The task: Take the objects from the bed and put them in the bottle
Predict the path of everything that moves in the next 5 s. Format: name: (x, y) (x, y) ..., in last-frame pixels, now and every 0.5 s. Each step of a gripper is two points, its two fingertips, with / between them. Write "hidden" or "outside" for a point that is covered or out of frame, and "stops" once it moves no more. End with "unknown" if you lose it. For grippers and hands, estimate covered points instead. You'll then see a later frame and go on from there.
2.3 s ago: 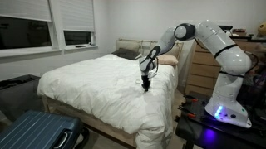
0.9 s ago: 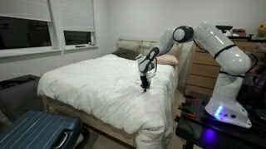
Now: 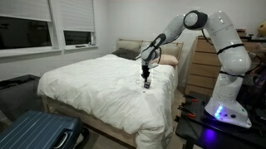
small brown gummy: (146, 82) (152, 76) (157, 73) (157, 74) (155, 74) (152, 75) (151, 77) (149, 79) (148, 82) hidden hidden
gripper: (146, 82)/(146, 82) (152, 76)/(152, 76) (157, 73)/(157, 73) (157, 73)/(157, 73) (155, 74)/(155, 74) (152, 75)/(152, 75) (151, 77)/(151, 77) (152, 77)/(150, 78) (151, 75)/(147, 77) (148, 76)/(143, 79) (150, 80)/(146, 83)

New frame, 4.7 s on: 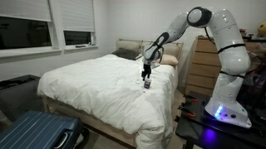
gripper: (148, 78)/(144, 81) (151, 81)/(147, 84) (152, 82)/(148, 85) (150, 85)/(146, 88) (147, 87)/(143, 90) (146, 88)/(142, 91) (146, 89)/(142, 92) (146, 89)/(142, 93) (146, 91)/(143, 93) stops

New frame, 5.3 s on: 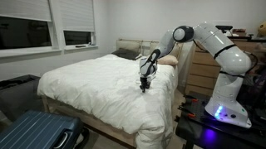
small brown gummy: (144, 92) (144, 92) (145, 90) (147, 85) (149, 80) (152, 77) (153, 75) (152, 75) (149, 77) (148, 79) (148, 81)
gripper: (144, 92)/(143, 92) (144, 92)/(144, 92) (143, 91)/(143, 91) (144, 86)/(144, 86) (148, 81)/(148, 81) (153, 76)/(153, 76) (154, 75)/(154, 75) (152, 75)/(152, 75) (149, 77)/(149, 77) (149, 78)/(148, 78) (150, 76)/(146, 79)

